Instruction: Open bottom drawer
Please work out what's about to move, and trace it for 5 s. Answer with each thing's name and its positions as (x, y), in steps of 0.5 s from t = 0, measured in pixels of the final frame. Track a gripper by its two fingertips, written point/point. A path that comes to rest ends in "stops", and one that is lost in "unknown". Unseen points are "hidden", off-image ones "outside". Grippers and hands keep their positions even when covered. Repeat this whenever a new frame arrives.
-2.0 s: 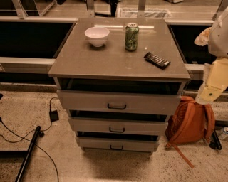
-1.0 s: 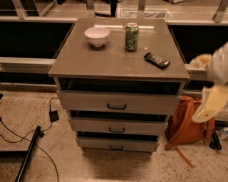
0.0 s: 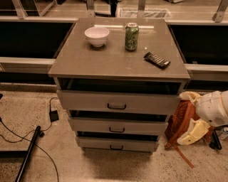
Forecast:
white gripper with yellow fingers: (180, 95)/(178, 142) (166, 107)/(164, 153) (155, 128)/(158, 172) (153, 130)/(157, 173) (144, 135)/(152, 174) (143, 136)/(153, 173) (142, 136)/(152, 173) (139, 139)/(149, 172) (140, 139)/(147, 170) (140, 139)/(146, 169) (143, 138)/(145, 167)

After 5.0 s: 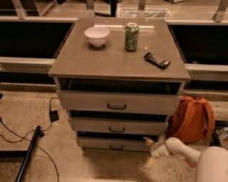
grey drawer with black handle: (117, 141) (117, 141) (117, 144) (116, 147) (116, 151) (116, 149) (116, 149) (116, 150) (116, 152) (116, 154) (115, 158)
white gripper with yellow fingers: (143, 138)/(145, 167) (143, 139)/(143, 164) (142, 143)/(142, 163) (140, 149)/(141, 164) (139, 155)/(140, 165) (140, 152)/(143, 175) (140, 151)/(147, 181) (139, 153)/(145, 181) (138, 159)/(142, 180) (138, 164)/(140, 178) (138, 172)/(139, 179)

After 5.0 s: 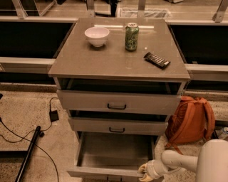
grey drawer with black handle: (115, 158) (115, 157) (115, 156) (115, 156) (115, 156) (116, 154) (116, 152) (116, 154) stops
white gripper with yellow fingers: (138, 172)/(139, 179) (137, 165)/(139, 178) (133, 151)/(140, 181) (133, 153)/(139, 180) (133, 159)/(135, 173) (134, 164)/(135, 168) (134, 163)/(135, 165) (134, 161)/(135, 173) (135, 162)/(135, 172) (135, 161)/(137, 173) (135, 161)/(139, 181)

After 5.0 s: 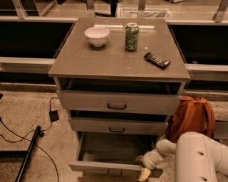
grey drawer with black handle: (116, 155) (116, 155) (116, 155) (116, 155) (116, 155) (116, 155) (116, 155) (116, 155) (115, 157) (115, 159) (115, 160)
white gripper with yellow fingers: (135, 161)/(139, 181) (136, 157)/(141, 181) (137, 153)/(142, 181) (138, 149)/(143, 180) (137, 146)/(141, 172) (136, 146)/(139, 164) (138, 153)/(138, 155) (136, 160)/(137, 162) (135, 166)/(135, 168) (136, 170)/(137, 172) (138, 171)/(139, 174)

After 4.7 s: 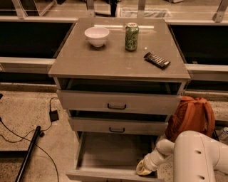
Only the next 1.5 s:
white gripper with yellow fingers: (136, 171)/(138, 173) (139, 171)/(140, 174) (140, 170)/(142, 173) (142, 169)/(143, 171)

